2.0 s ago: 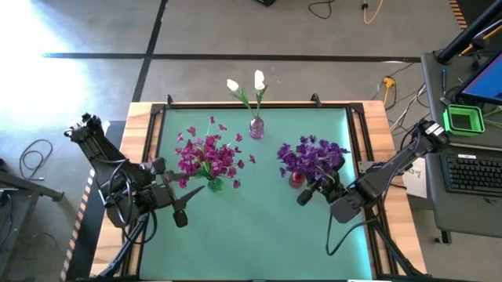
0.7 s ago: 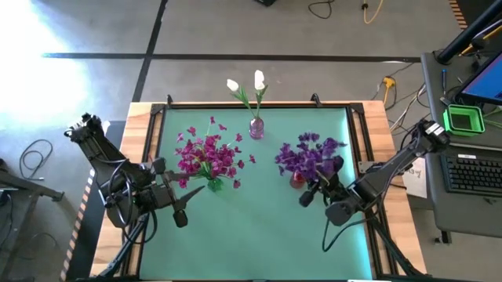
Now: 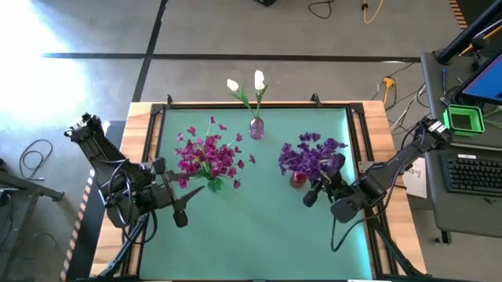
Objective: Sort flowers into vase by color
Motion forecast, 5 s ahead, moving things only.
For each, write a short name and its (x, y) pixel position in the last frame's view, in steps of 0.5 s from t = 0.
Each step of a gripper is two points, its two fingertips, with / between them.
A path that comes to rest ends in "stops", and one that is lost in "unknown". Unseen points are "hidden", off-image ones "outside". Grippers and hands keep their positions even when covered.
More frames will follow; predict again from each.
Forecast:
robot's left gripper: (200, 174)/(204, 185) (200, 174)/(204, 185) (200, 174)/(204, 185) (200, 174)/(204, 185) (200, 174)/(204, 185) (200, 174)/(204, 185) (200, 174)/(204, 185) (200, 174)/(204, 185) (193, 165)/(198, 178) (163, 196)/(166, 208) (170, 225)/(168, 232)
robot's right gripper: (300, 166)/(302, 164) (302, 166)/(303, 166) (301, 168)/(303, 166) (298, 174)/(303, 166) (301, 171)/(304, 167) (300, 170)/(301, 168) (298, 172)/(303, 163) (300, 166)/(307, 155) (306, 153)/(313, 139) (323, 171)/(327, 157) (333, 204)/(328, 191)

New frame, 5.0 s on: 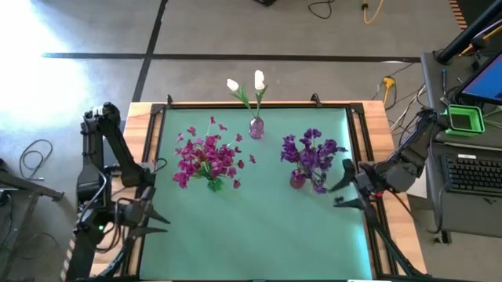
robot's left gripper: (170, 225)/(168, 232) (174, 219)/(174, 219) (177, 208)/(177, 208) (178, 201)/(178, 201) (185, 190)/(185, 190) (190, 193)/(190, 193) (195, 188)/(195, 188) (197, 180)/(197, 180) (197, 172)/(197, 172) stops
robot's right gripper: (333, 204)/(328, 191) (345, 203)/(339, 195) (342, 200)/(338, 194) (343, 198)/(340, 193) (340, 198)/(337, 193) (334, 184)/(333, 182) (329, 177)/(329, 175) (323, 174)/(323, 172) (321, 163)/(321, 161) (321, 167)/(321, 166) (317, 172)/(317, 171)

